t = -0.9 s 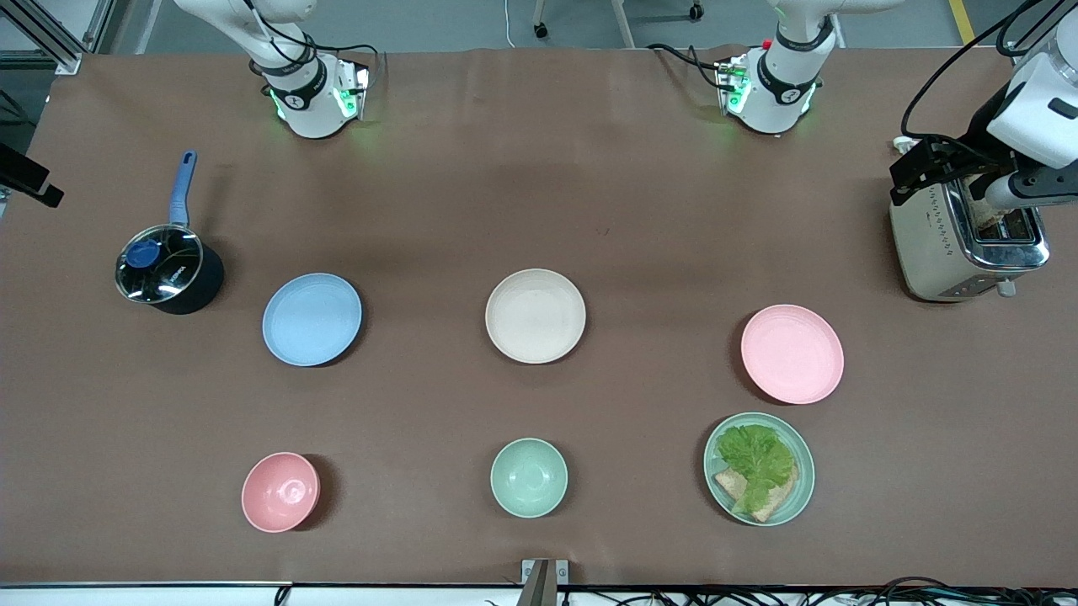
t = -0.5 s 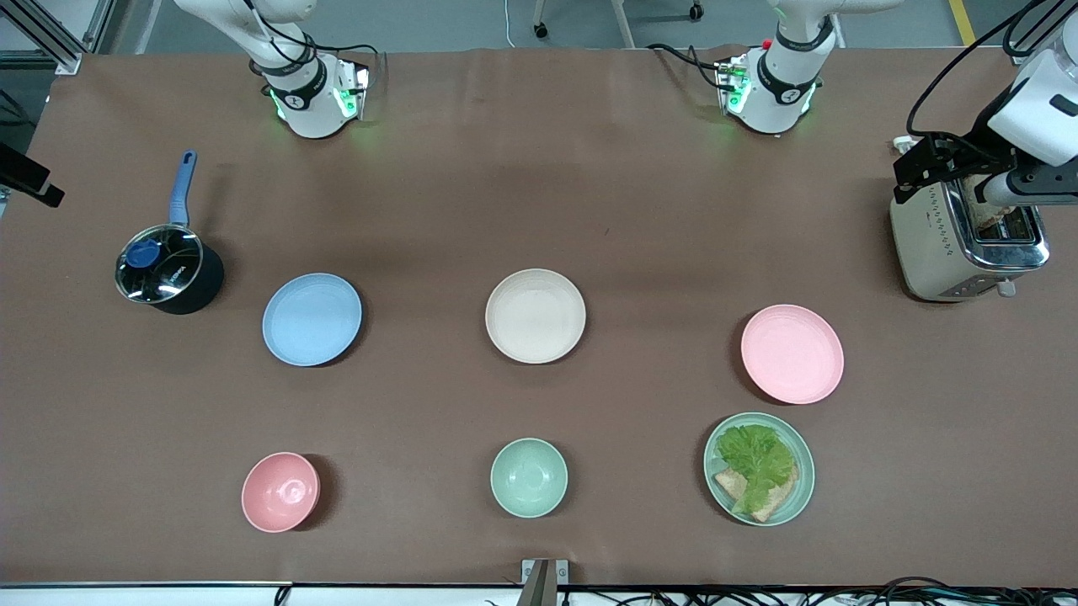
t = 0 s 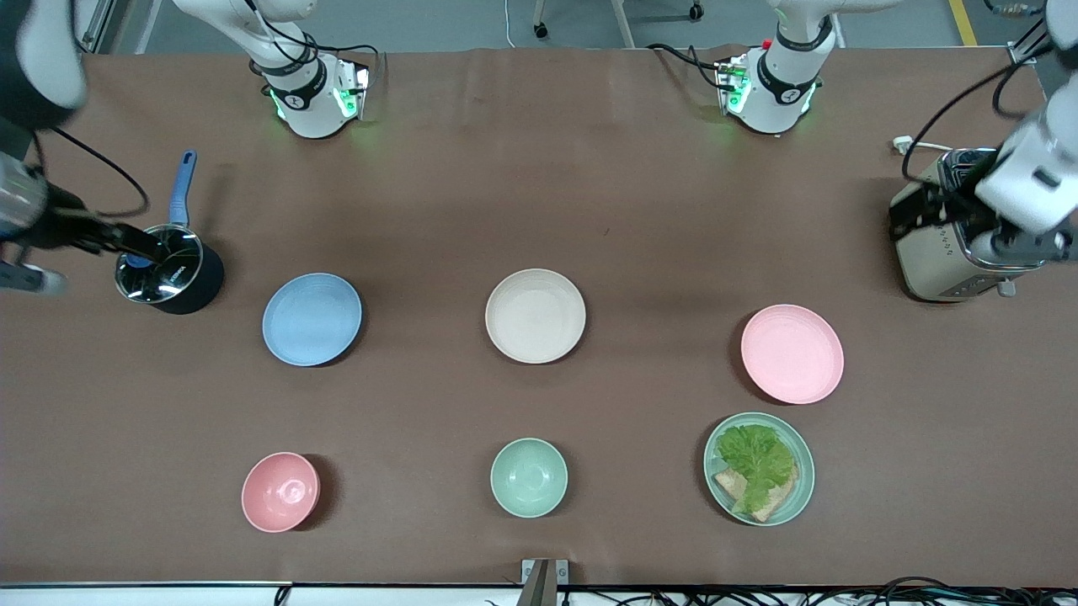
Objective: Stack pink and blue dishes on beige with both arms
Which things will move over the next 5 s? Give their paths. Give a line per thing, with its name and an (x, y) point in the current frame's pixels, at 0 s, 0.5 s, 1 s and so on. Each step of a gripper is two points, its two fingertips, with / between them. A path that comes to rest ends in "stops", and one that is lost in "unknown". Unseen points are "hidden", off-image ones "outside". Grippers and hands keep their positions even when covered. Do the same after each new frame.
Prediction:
blue plate: (312, 320) (312, 320) (312, 320) (314, 320) (317, 321) (303, 322) (265, 320) (236, 309) (274, 303) (366, 310) (423, 311)
pink plate: (792, 353) (792, 353) (792, 353) (792, 353) (792, 353) (782, 358) (737, 354) (649, 328) (571, 312) (551, 316) (543, 316)
robot's left gripper: (894, 240)/(962, 239) (870, 315)/(927, 312) (840, 335)/(889, 333) (836, 352)/(876, 352) (826, 356)/(852, 356) (831, 360)/(834, 360) (790, 359)/(792, 359) (693, 324)/(695, 324) (615, 313)/(617, 313) (592, 313)/(594, 313) (587, 316)/(589, 316)
robot's right gripper: (105, 250)/(162, 259) (203, 291)/(249, 295) (244, 310)/(283, 310) (260, 314)/(285, 314) (276, 314)/(279, 314) (266, 313)/(268, 313) (220, 315)/(222, 315) (171, 297)/(173, 297) (209, 293)/(211, 293) (321, 305)/(324, 305) (374, 302)/(377, 301)

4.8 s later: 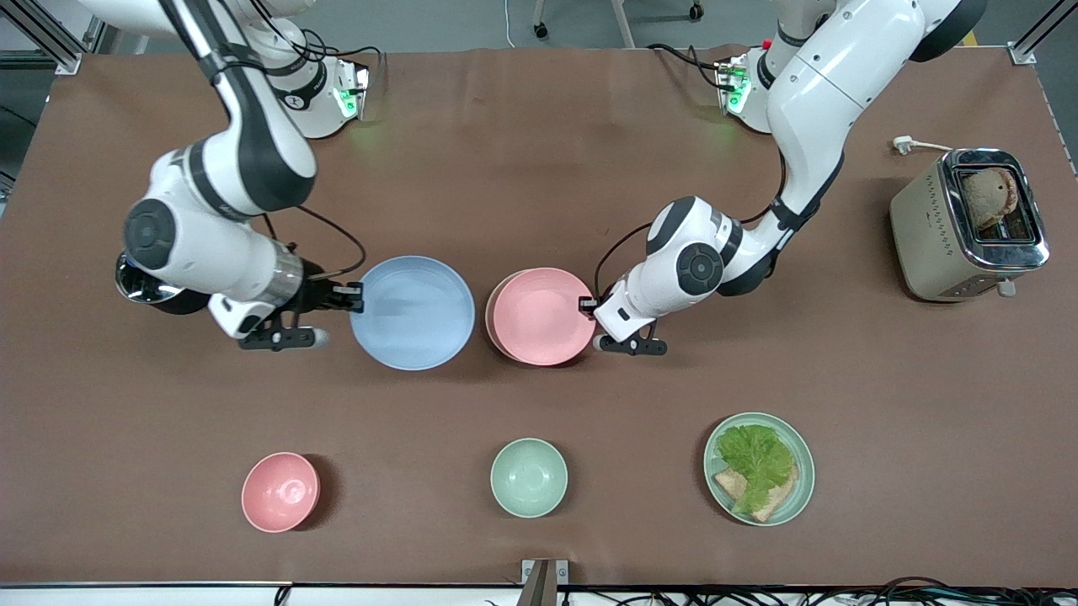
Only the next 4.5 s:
blue plate: (413, 313) (447, 307) (481, 300) (516, 293) (524, 297) (529, 302) stops
robot's left gripper: (589, 316)/(591, 316) (583, 314)/(586, 314) (575, 323)/(602, 324) (697, 370)/(747, 370) (844, 354)/(910, 357) (926, 284)/(1003, 287) (969, 233)/(1047, 236) (948, 180)/(1025, 183) (913, 166)/(989, 171) (909, 169)/(984, 170)
robot's right gripper: (356, 307)/(359, 307) (412, 288)/(414, 288) (439, 285)/(442, 285) (468, 288)/(470, 288) (482, 289)/(485, 289) (481, 290)/(494, 290) (442, 313)/(486, 309) (216, 320)/(273, 330) (35, 220)/(97, 236) outside/(59, 203)

